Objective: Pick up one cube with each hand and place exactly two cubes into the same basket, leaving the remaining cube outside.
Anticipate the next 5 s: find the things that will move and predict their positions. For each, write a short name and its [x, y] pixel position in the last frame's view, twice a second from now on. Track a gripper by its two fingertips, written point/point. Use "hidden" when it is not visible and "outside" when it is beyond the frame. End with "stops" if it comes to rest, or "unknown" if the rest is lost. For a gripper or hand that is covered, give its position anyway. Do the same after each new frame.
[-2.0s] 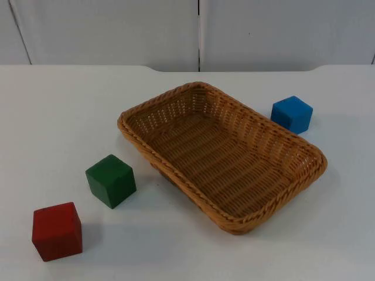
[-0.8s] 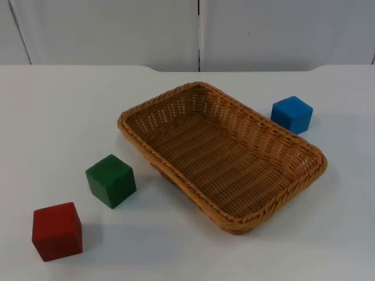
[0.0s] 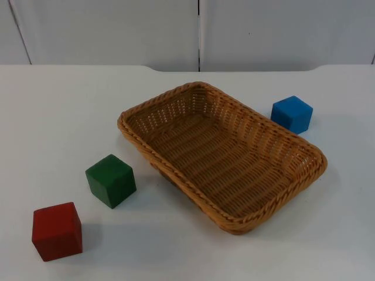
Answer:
robot's left gripper: outside outside outside outside outside outside/[16, 87] [2, 104]/[56, 112] [63, 120]/[106, 141] [74, 146]/[111, 171] [79, 158]/[114, 183] [84, 171]/[119, 196]
robot's right gripper: outside outside outside outside outside [365, 23]/outside [307, 50]/[347, 42] [297, 74]/[334, 62] [285, 100]/[317, 87] [281, 115]/[312, 103] [279, 130]/[310, 118]

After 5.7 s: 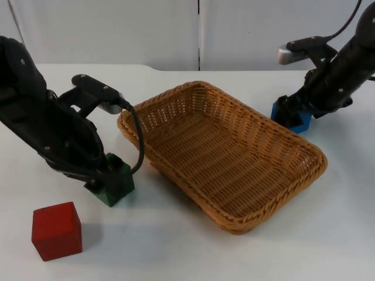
green cube: [110, 179] [106, 154] [103, 116] [99, 74] [104, 64] [135, 82] [166, 100] [176, 116] [181, 132] [186, 147] [187, 150]
blue cube: [292, 115] [298, 75] [309, 34] [318, 1] [304, 10] [282, 56] [259, 103] [248, 128] [240, 149] [232, 169] [231, 173]
robot's left gripper: [87, 170]/[116, 189] [92, 169]/[113, 181] [84, 94]/[108, 106] [82, 76]/[106, 88] [83, 59]/[110, 68] [109, 75]/[134, 79] [151, 97]/[174, 103] [163, 127]/[184, 134] [164, 130]/[185, 136] [160, 128]/[193, 137] [157, 49]/[195, 58]
robot's right gripper: [280, 129]/[308, 118] [288, 110]/[305, 104] [306, 17]/[327, 10] [313, 8]/[333, 2] [299, 12]/[318, 10] [263, 66]/[280, 59] [250, 114]/[268, 105] [232, 158]/[249, 148] [226, 165]/[243, 154] [225, 168]/[245, 154] [229, 106]/[253, 88]

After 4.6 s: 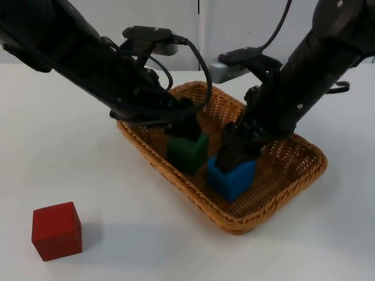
robot's left gripper: [160, 124]/[193, 133] [155, 28]/[194, 37] outside outside outside outside outside outside outside outside outside
robot's right gripper: [225, 164]/[247, 148] [231, 87]/[255, 69] outside outside outside outside outside outside outside outside outside

